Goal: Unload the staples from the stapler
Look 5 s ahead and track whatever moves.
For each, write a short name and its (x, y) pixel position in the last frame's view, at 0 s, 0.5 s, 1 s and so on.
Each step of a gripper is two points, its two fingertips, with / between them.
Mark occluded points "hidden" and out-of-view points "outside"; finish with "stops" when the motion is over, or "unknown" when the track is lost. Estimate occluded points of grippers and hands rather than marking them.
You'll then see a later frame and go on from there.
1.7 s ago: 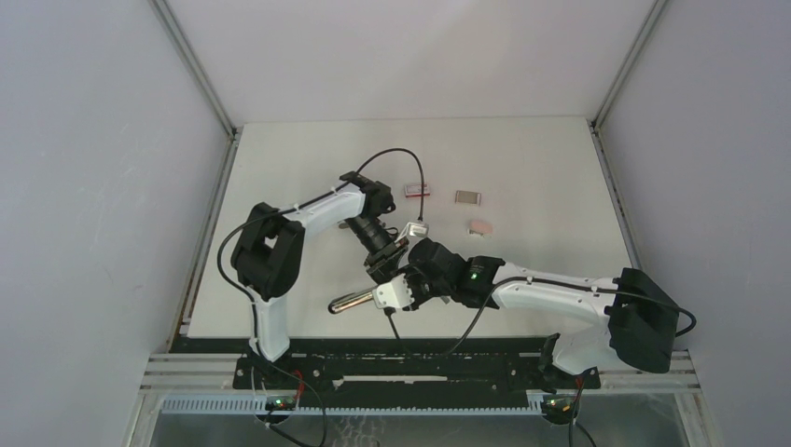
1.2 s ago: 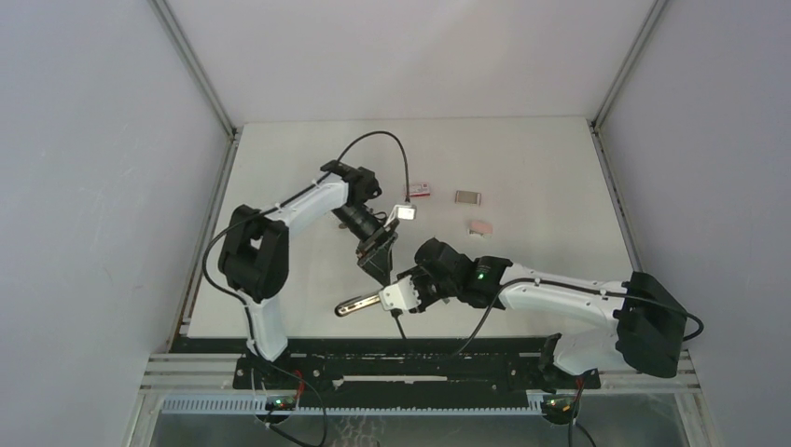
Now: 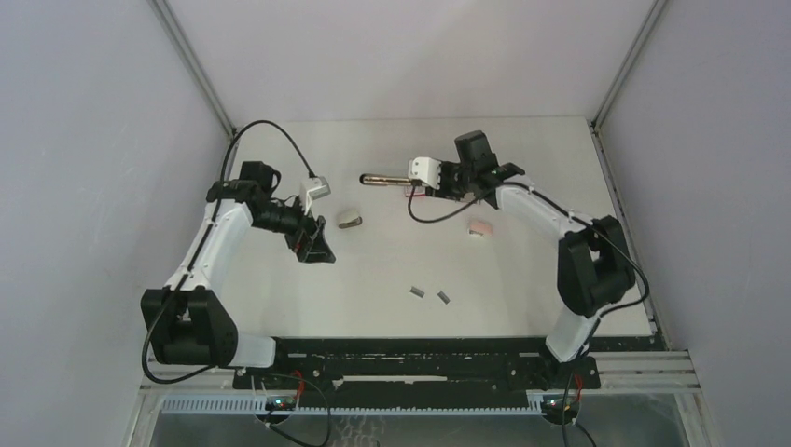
long black and silver stapler: (414, 183) (417, 163) stops
red and white staple box: (417, 190) (417, 190) (417, 190) (417, 190) (417, 190) (417, 190) (417, 190) (417, 191) (416, 200) (412, 210) (411, 226)
robot's right gripper: (438, 189)/(439, 178) (436, 169)/(437, 158) (436, 175)/(436, 165) (434, 173)/(434, 163) (433, 172)/(433, 160) (433, 172)/(433, 155) (429, 175)/(431, 151) (416, 177)/(417, 151) (419, 187)/(417, 160) (413, 202)/(410, 174) (406, 212)/(404, 183)

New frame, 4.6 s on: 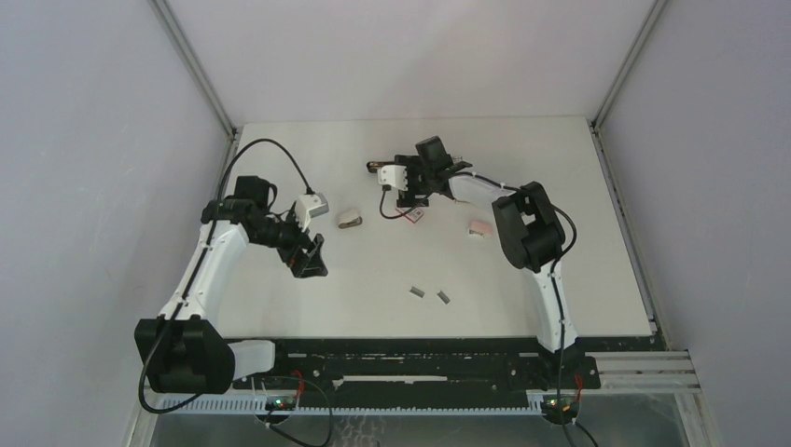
red and white staple box: (410, 212) (412, 232) (413, 242) stops
small grey staple tray: hidden hidden hidden (467, 198) (467, 198) (467, 198) (467, 198) (468, 196) (451, 202) (435, 212) (419, 222)
robot's right gripper: (409, 198)/(408, 170) (406, 222)/(402, 192) (404, 228)/(403, 194) (444, 185)/(465, 163) (463, 181)/(484, 176) (473, 188)/(487, 186) (477, 196)/(486, 196) (477, 198)/(481, 198) (464, 201)/(465, 201) (420, 210)/(421, 210) (421, 223)/(422, 223)

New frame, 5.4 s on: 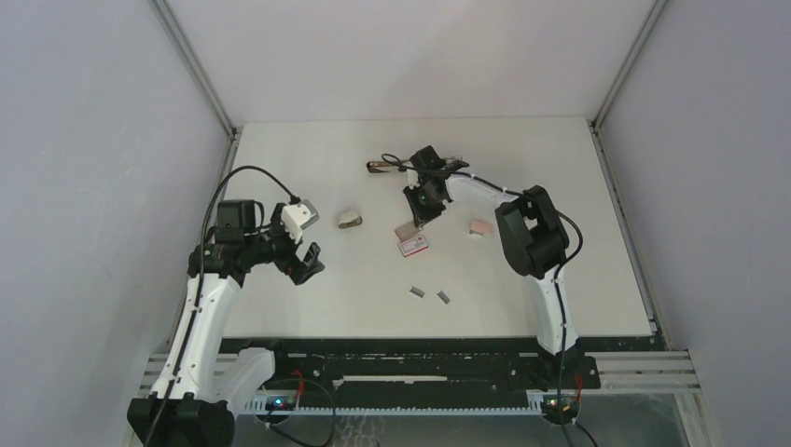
small pink stapler: (480, 227) (480, 227) (480, 227) (480, 227) (480, 227) (480, 228) (477, 226) (474, 222) (470, 217) (468, 214) (465, 221)
robot's left gripper: (302, 239)/(324, 266) (302, 239)/(324, 266) (301, 238)/(323, 265) (302, 238)/(323, 265) (302, 238)/(323, 265) (302, 238)/(324, 265) (304, 239)/(324, 266) (304, 239)/(324, 266) (303, 235)/(324, 261) (342, 207)/(359, 237) (386, 182)/(403, 206)
robot's right gripper: (417, 225)/(420, 224) (422, 208)/(433, 201) (456, 211)/(477, 188) (468, 237)/(478, 210) (471, 239)/(478, 215) (475, 234)/(478, 223) (475, 232)/(476, 227) (470, 226)/(471, 220) (466, 217)/(467, 211) (466, 213)/(467, 206) (466, 220)/(467, 213)

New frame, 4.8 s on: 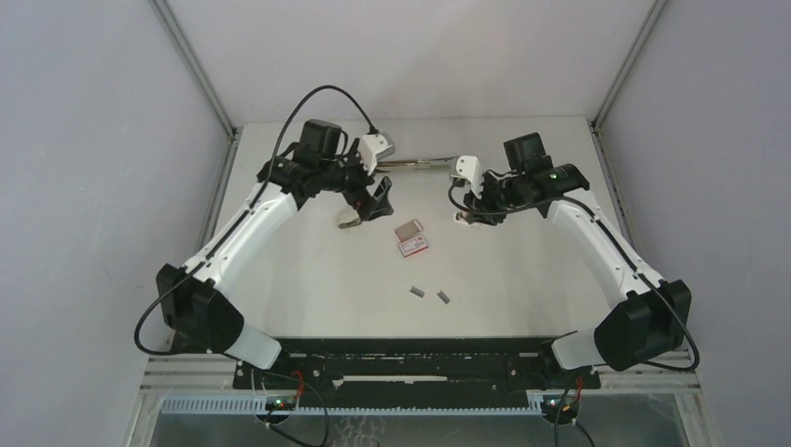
small pink stapler: (467, 219) (461, 228) (456, 228) (455, 227) (456, 226) (458, 225) (456, 226) (456, 225) (457, 224) (454, 221) (443, 216)
robot's left gripper: (375, 184)/(393, 210) (396, 183)/(414, 202) (424, 202)/(439, 216) (437, 219)/(450, 230) (443, 220)/(452, 228) (443, 221)/(451, 228) (445, 223)/(449, 226) (446, 223)/(450, 225) (448, 226)/(450, 226) (445, 224)/(447, 224) (433, 214)/(437, 215)
robot's right gripper: (467, 218)/(468, 211) (463, 230)/(464, 222) (457, 234)/(457, 226) (452, 230)/(453, 223) (453, 231)/(454, 223) (455, 228)/(456, 221) (455, 230)/(456, 222) (455, 228)/(457, 220) (455, 226)/(457, 219) (455, 225)/(456, 217) (438, 226)/(455, 200)

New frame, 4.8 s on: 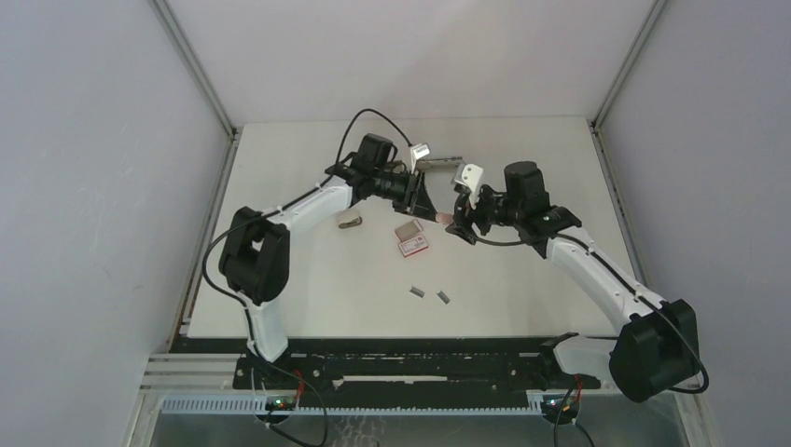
small pink stapler: (446, 219) (436, 211) (428, 208) (430, 208) (433, 210) (440, 216) (449, 224) (453, 229) stops
robot's left gripper: (436, 219)/(439, 219) (428, 210)/(432, 211) (424, 209)/(430, 210) (421, 208)/(426, 209) (420, 206)/(424, 207) (425, 210)/(429, 211) (432, 217)/(434, 218) (434, 220)/(437, 222) stops
robot's right gripper: (446, 228)/(456, 205) (429, 214)/(452, 196) (427, 205)/(452, 195) (435, 207)/(460, 197) (448, 213)/(473, 203) (446, 212)/(463, 197) (444, 214)/(452, 197) (443, 229)/(448, 218) (441, 235)/(443, 226) stops

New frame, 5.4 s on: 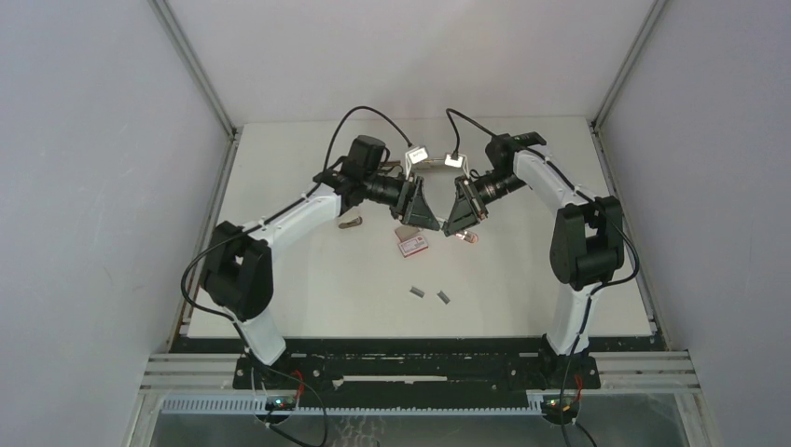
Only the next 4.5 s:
small pink stapler: (459, 232) (461, 238) (458, 248) (451, 259) hidden hidden hidden (433, 258) (444, 249) (452, 242)
robot's left gripper: (433, 221)/(440, 227) (388, 192)/(403, 203) (332, 196)/(354, 212) (318, 207)/(342, 226) (318, 207)/(342, 227) (318, 206)/(342, 226) (318, 207)/(342, 226) (319, 207)/(342, 227) (323, 210)/(345, 229) (325, 210)/(346, 230)
robot's right gripper: (447, 232)/(447, 229) (453, 237)/(455, 234) (453, 254)/(455, 247) (449, 260)/(450, 252) (443, 257)/(443, 249) (441, 261)/(441, 253) (435, 260)/(436, 252) (435, 256)/(437, 248) (442, 254)/(444, 247) (450, 238)/(453, 234)

